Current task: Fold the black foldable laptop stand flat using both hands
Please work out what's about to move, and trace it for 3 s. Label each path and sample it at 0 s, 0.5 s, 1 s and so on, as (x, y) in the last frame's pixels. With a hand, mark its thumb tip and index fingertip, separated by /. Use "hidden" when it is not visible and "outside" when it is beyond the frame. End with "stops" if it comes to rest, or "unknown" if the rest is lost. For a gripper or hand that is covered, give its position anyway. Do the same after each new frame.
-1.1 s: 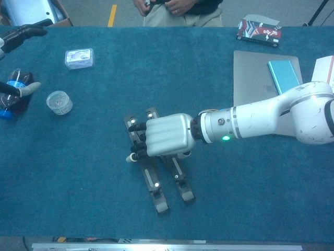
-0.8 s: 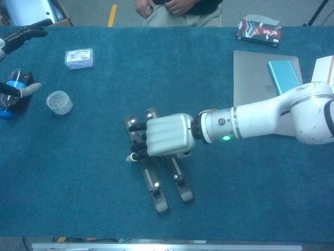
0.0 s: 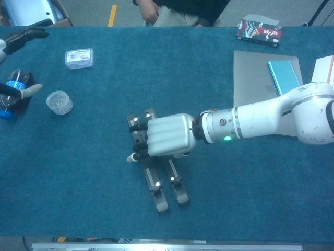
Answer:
left robot hand: (42, 86)/(49, 35) (42, 86)/(48, 35) (42, 85)/(48, 33) (39, 81)/(45, 29) (26, 78)/(31, 26) (11, 76)/(14, 23) outside
right robot hand: (174, 155)/(128, 160) (170, 156)/(127, 161) (165, 153)/(127, 157) (167, 127)/(127, 120) (200, 80)/(164, 50) (265, 55)/(245, 8) (304, 54)/(294, 4)
human hand on the left: (158, 11)/(154, 22) (192, 22)/(184, 26) (183, 25)/(179, 29) stops

